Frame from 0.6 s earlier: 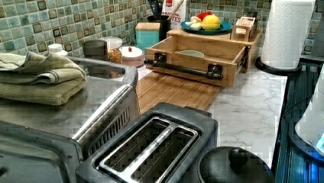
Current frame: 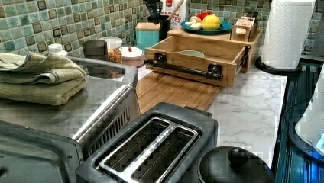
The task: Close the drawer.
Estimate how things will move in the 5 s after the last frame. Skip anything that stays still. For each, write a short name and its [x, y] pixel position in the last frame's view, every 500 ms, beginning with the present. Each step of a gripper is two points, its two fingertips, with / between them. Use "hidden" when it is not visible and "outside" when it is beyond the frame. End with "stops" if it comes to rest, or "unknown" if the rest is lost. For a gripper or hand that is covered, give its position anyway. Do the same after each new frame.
wooden drawer with black handle: [195, 60] [195, 60] [195, 60] [196, 59] [196, 59] [196, 59] [198, 57] [202, 53] [208, 48] [210, 46] [211, 46]
pale green bowl: [191, 57] [191, 57] [191, 57] [192, 56] [192, 56] [192, 56] [194, 55] [198, 51] [202, 48] hidden hidden
black robot gripper: [156, 19]/[159, 19] [155, 39]/[157, 38] [153, 58]/[156, 57] [157, 68]/[160, 67] [164, 72]/[167, 71] [170, 76]/[174, 75] [176, 77]/[179, 76] [182, 72]/[185, 71] [189, 65]/[192, 64] [193, 61]/[196, 61] [194, 60]/[197, 59]

